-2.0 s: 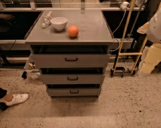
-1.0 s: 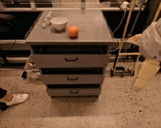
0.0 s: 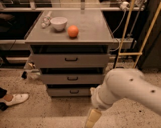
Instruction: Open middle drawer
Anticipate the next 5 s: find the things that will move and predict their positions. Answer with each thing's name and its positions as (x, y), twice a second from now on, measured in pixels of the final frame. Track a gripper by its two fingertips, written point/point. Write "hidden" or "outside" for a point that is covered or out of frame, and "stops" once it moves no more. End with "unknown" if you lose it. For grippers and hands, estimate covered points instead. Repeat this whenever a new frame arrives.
robot gripper: (87, 127)/(92, 89) (84, 127)/(87, 106) (81, 127)/(84, 114) (81, 127)/(86, 105) (82, 126)/(87, 96) (82, 116)/(87, 86) (82, 112)/(88, 83) (82, 100)/(90, 75) (81, 96)/(89, 72) (79, 95)/(89, 72) (75, 93)/(86, 72)

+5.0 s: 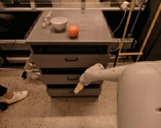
robot gripper: (75, 93)/(86, 72) (74, 89)/(84, 71) (74, 88)/(84, 70) (74, 89)/(84, 71) (74, 89)/(85, 71) (75, 88)/(84, 70) (76, 87)/(83, 69) (77, 88)/(83, 69) (78, 89)/(84, 70) (78, 89)/(84, 71) (79, 86)/(83, 73)

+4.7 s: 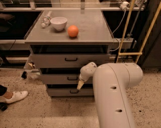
gray drawer with black handle: (72, 77) (72, 77) (72, 77) (72, 78) (72, 78) (72, 78) (72, 79) (72, 80) (72, 81) stops
robot gripper: (78, 89)/(84, 71) (80, 85)/(83, 75) (81, 83)/(82, 77) (81, 82)/(82, 78) (81, 82)/(82, 78) (81, 83)/(82, 80) (82, 84)/(83, 81) (82, 85)/(83, 82) (82, 87)/(83, 83) (82, 87)/(83, 84) (82, 88)/(83, 85)

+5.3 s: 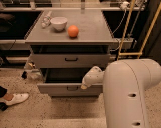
robot gripper: (82, 88)/(83, 85) (83, 88)/(83, 85) (83, 88)/(84, 85) (83, 89)/(84, 86) (83, 89)/(84, 86) (83, 90)/(84, 87) (83, 90)/(84, 87) (83, 91)/(84, 88) (83, 91)/(84, 88) stops

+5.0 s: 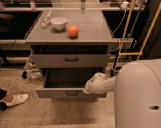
robot gripper: (84, 92)/(85, 89) (84, 92)/(85, 89) (84, 92)/(85, 89) (84, 93)/(85, 90) (84, 93)/(85, 90) (84, 94)/(85, 91) (84, 95)/(85, 91) (84, 95)/(85, 92) (85, 96)/(86, 92) (85, 97)/(86, 92) (88, 97)/(89, 95)

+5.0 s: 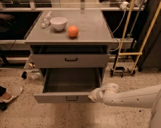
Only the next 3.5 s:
robot gripper: (88, 97)/(89, 95) (88, 97)/(89, 95) (87, 99)/(90, 92) (85, 103)/(93, 89) (84, 106)/(96, 85) (85, 107)/(99, 86) (92, 111)/(109, 91) (104, 123)/(130, 106)

